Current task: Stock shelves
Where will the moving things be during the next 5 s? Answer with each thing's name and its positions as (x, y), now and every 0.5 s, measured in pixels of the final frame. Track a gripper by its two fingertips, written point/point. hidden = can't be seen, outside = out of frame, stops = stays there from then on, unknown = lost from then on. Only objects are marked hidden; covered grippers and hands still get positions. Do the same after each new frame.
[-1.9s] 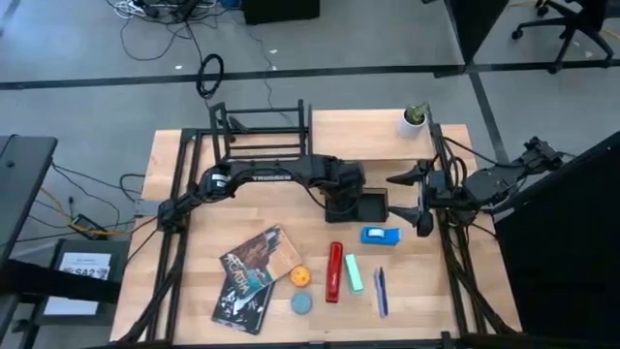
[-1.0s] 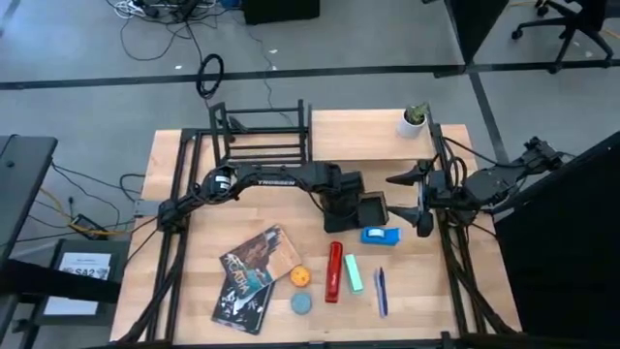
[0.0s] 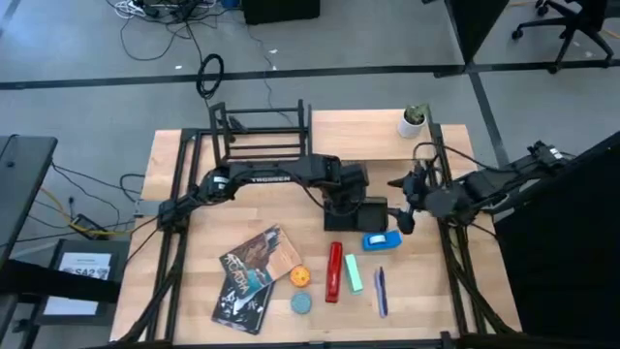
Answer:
black mesh desk organizer: (356, 213) (356, 212) (356, 210) (359, 221) (358, 205) (355, 174) (352, 142) (352, 127) stops
left gripper: (343, 212)/(343, 201) (343, 214)/(343, 203) (343, 216)/(344, 205) (340, 230)/(342, 216) (333, 226)/(335, 206) (326, 215)/(327, 193) (319, 205)/(320, 181) (317, 201)/(317, 175) stops
right gripper: (387, 210)/(387, 183) (385, 210)/(383, 191) (382, 209)/(380, 200) (375, 209)/(373, 203) (374, 193)/(372, 188) (373, 165)/(372, 160) (372, 138)/(371, 133) (372, 125)/(372, 120) (373, 122)/(373, 117) stops

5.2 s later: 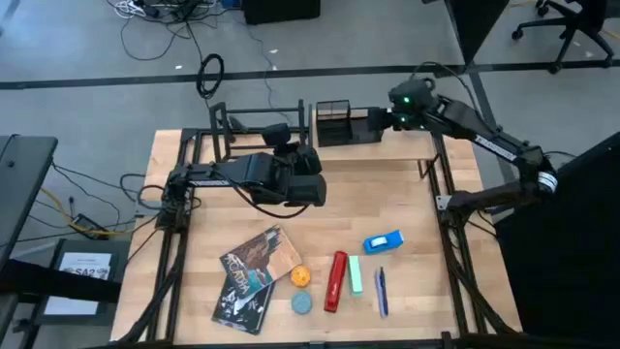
left gripper: (317, 201)/(317, 175) (323, 190)/(320, 168) (325, 164)/(321, 144) (329, 153)/(324, 135) (330, 117)/(323, 105) (332, 120)/(326, 110) (334, 122)/(328, 113) (335, 121)/(329, 113) (335, 120)/(329, 112) stops
right gripper: (373, 126)/(373, 113) (369, 157)/(374, 147) (374, 160)/(378, 149) (384, 177)/(386, 167) (378, 181)/(381, 172) stops

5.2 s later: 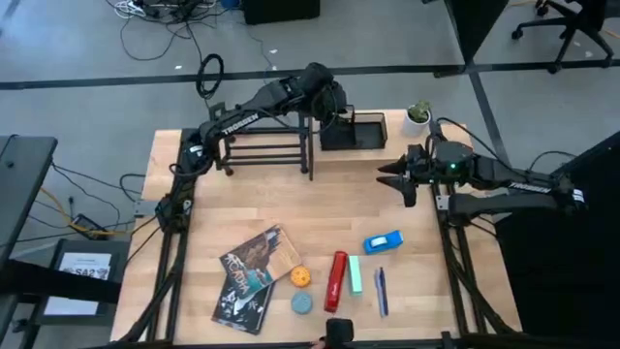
blue tape dispenser: (384, 241) (384, 241) (384, 241) (383, 242) (377, 234) (367, 221) (357, 208) (350, 201) (343, 193) (341, 191) (339, 186)
left gripper: (337, 117)/(329, 107) (339, 150)/(335, 133) (335, 184)/(333, 166) (333, 188)/(332, 169) (331, 192)/(330, 172) (329, 195)/(328, 175) (326, 198)/(326, 178) stops
right gripper: (375, 179)/(377, 170) (384, 210)/(380, 199) (396, 240)/(387, 221) (392, 247)/(385, 230) (382, 241)/(380, 227) (369, 227)/(371, 216) (356, 213)/(363, 206) (348, 205)/(356, 198) (340, 197)/(349, 190) (338, 194)/(347, 189) (335, 189)/(345, 184)

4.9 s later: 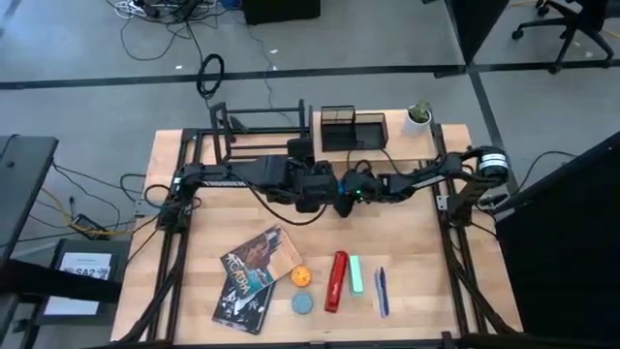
blue tape dispenser: (339, 188) (340, 177) (337, 176) (334, 175) (332, 174) hidden hidden hidden hidden hidden hidden
right gripper: (335, 191)/(345, 186) (336, 182)/(346, 176) (333, 182)/(343, 176) (331, 181)/(341, 175) (328, 180)/(338, 174) (324, 181)/(333, 174) (321, 181)/(328, 174) (319, 181)/(326, 172) (317, 180)/(325, 171) (319, 183)/(325, 168) (336, 198)/(340, 185)

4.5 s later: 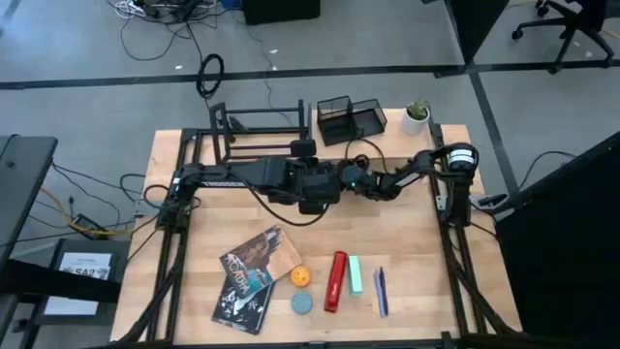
left gripper: (328, 202)/(328, 182) (328, 201)/(328, 181) (325, 203)/(325, 183) (323, 205)/(323, 184) (323, 206)/(323, 184) (323, 206)/(323, 184) (324, 207)/(324, 185) (325, 208)/(325, 187) (324, 227)/(328, 205) (325, 257)/(332, 236) (326, 266)/(335, 244)
right gripper: (319, 183)/(325, 168) (337, 199)/(340, 186) (348, 172)/(350, 158) (357, 137)/(358, 122) (356, 135)/(357, 120) (353, 141)/(354, 126) (358, 155)/(359, 142) (363, 172)/(366, 159) (390, 265)/(387, 252) (389, 291)/(377, 278) (388, 294)/(379, 289)

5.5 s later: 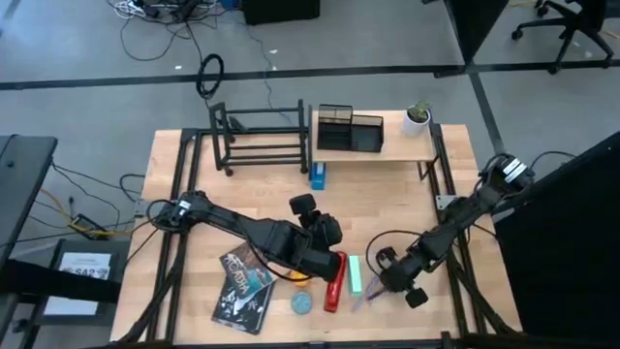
dark blue pen: (387, 287) (385, 272) (384, 261) (387, 263) (389, 265) (393, 253) (396, 238) (399, 233) (399, 234) (397, 235) (399, 240)
left gripper: (326, 265)/(335, 243) (348, 269)/(355, 250) (365, 273)/(370, 256) (366, 271)/(370, 255) (366, 270)/(370, 255) (363, 267)/(367, 250) (357, 262)/(362, 241) (350, 264)/(355, 243) (347, 266)/(353, 245) (349, 266)/(355, 245) (354, 266)/(358, 245)
right gripper: (387, 289)/(383, 284) (387, 275)/(384, 270) (387, 264)/(385, 258) (388, 266)/(387, 260) (389, 267)/(390, 261) (393, 258)/(395, 252) (396, 246)/(401, 239) (398, 236)/(402, 231) (398, 241)/(403, 236) (397, 239)/(401, 235) (400, 244)/(404, 239)

